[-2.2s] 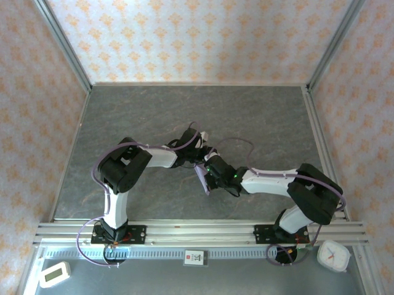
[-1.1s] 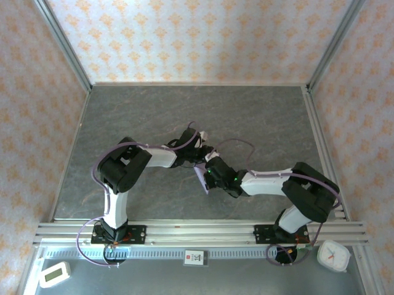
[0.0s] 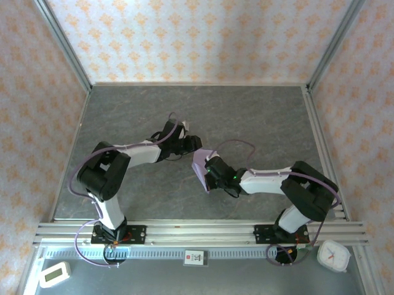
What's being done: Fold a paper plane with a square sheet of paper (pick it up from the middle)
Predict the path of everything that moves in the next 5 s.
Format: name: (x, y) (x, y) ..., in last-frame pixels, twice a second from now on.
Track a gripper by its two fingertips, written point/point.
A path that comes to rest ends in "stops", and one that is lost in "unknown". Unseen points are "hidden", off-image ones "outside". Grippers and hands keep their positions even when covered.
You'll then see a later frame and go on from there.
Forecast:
robot's left gripper: (195, 146)/(201, 144) (203, 149)/(209, 147) (204, 151)/(209, 149) (204, 151)/(209, 149) (204, 151)/(209, 149) (204, 151)/(209, 149) (204, 150)/(208, 148) (196, 141)/(196, 140) (204, 159)/(204, 159) (199, 165)/(199, 165) (196, 165)/(197, 164)

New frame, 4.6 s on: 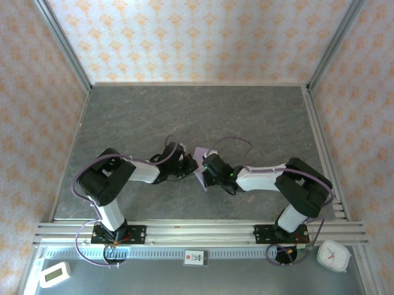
robot's left gripper: (197, 166)/(198, 166) (198, 163)/(198, 162) (203, 171)/(204, 171) (200, 176)/(201, 176) (199, 158)/(200, 158) (200, 165)/(201, 165) stops
robot's right gripper: (207, 174)/(207, 174) (207, 174)/(207, 174) (208, 174)/(208, 174) (208, 174)/(208, 174) (208, 174)/(208, 174) (208, 174)/(208, 174) (207, 176)/(211, 174) (204, 176)/(204, 176) (200, 182)/(200, 182) (202, 186)/(202, 186) (207, 193)/(207, 193)

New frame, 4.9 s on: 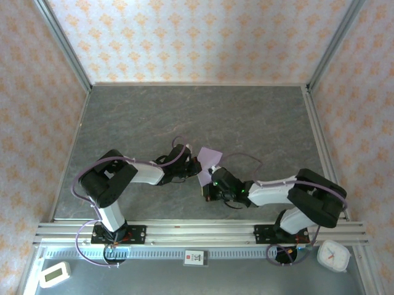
purple paper sheet: (207, 165) (200, 169) (194, 173) (194, 173) (192, 168) (191, 162) (191, 162) (191, 162) (190, 161) (189, 160) (191, 164)
robot's left gripper: (200, 167)/(200, 167) (197, 167)/(198, 167) (192, 165)/(192, 165) (182, 159)/(182, 159) (184, 165)/(185, 165) (192, 168)/(192, 168) (195, 163)/(196, 163) (192, 163)/(192, 163) (191, 168)/(191, 168) stops
robot's right gripper: (204, 191)/(204, 191) (214, 187)/(214, 187) (206, 180)/(206, 180) (197, 189)/(197, 189) (198, 180)/(198, 180) (200, 172)/(200, 172) (207, 173)/(207, 173) (201, 176)/(201, 176) (194, 173)/(194, 173) (198, 174)/(198, 174) (214, 176)/(214, 176)

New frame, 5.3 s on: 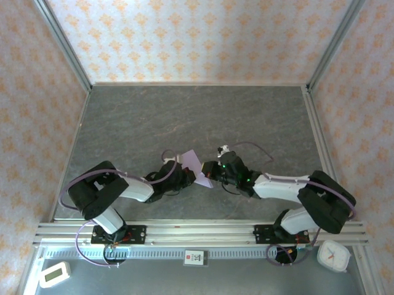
robot's left gripper: (195, 175)/(195, 175) (186, 163)/(186, 163) (182, 170)/(182, 170) (181, 174)/(184, 172) (180, 174)/(186, 172) (185, 171)/(185, 171) (184, 167)/(184, 167) (183, 169)/(183, 169) (186, 168)/(186, 168) stops
robot's right gripper: (203, 167)/(203, 167) (198, 174)/(198, 174) (195, 173)/(195, 173) (200, 174)/(200, 174) (199, 174)/(199, 174) (199, 174)/(199, 174) (194, 171)/(200, 170) (194, 176)/(203, 174) (195, 177)/(203, 174) (200, 177)/(204, 176) (203, 178)/(203, 178)

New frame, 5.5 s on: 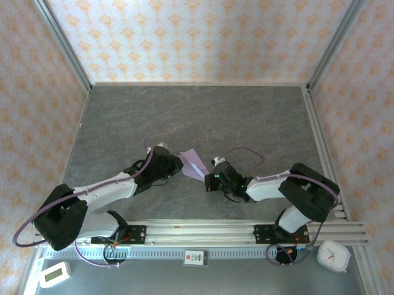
robot's left gripper: (179, 164)/(181, 162) (182, 168)/(183, 168) (189, 168)/(189, 167) (190, 168)/(190, 168) (191, 168)/(191, 168) (198, 160)/(198, 160) (206, 167)/(206, 167) (203, 166)/(203, 166) (199, 156)/(199, 156) stops
robot's right gripper: (206, 179)/(206, 179) (203, 180)/(203, 180) (201, 179)/(201, 179) (202, 176)/(202, 176) (205, 177)/(205, 177) (205, 177)/(205, 177) (205, 177)/(205, 177) (205, 177)/(205, 177) (205, 177)/(205, 177) (203, 164)/(203, 164) (196, 171)/(196, 171)

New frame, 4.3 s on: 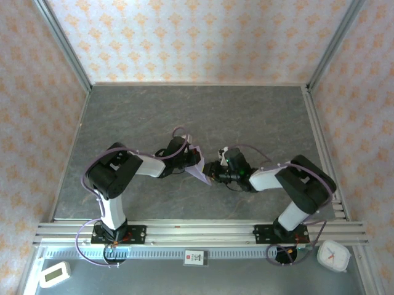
robot's left gripper: (199, 156)/(199, 156) (199, 156)/(199, 156) (199, 156)/(199, 156) (200, 157)/(200, 157) (200, 157)/(200, 157) (200, 156)/(200, 156) (200, 156)/(200, 156) (193, 151)/(194, 151) (187, 144)/(187, 144) (169, 139)/(170, 139) (194, 155)/(194, 155)
robot's right gripper: (202, 171)/(205, 172) (200, 168)/(200, 168) (196, 172)/(196, 172) (201, 177)/(201, 177) (210, 186)/(210, 186) (197, 172)/(197, 172) (202, 177)/(202, 177) (205, 175)/(205, 175) stops

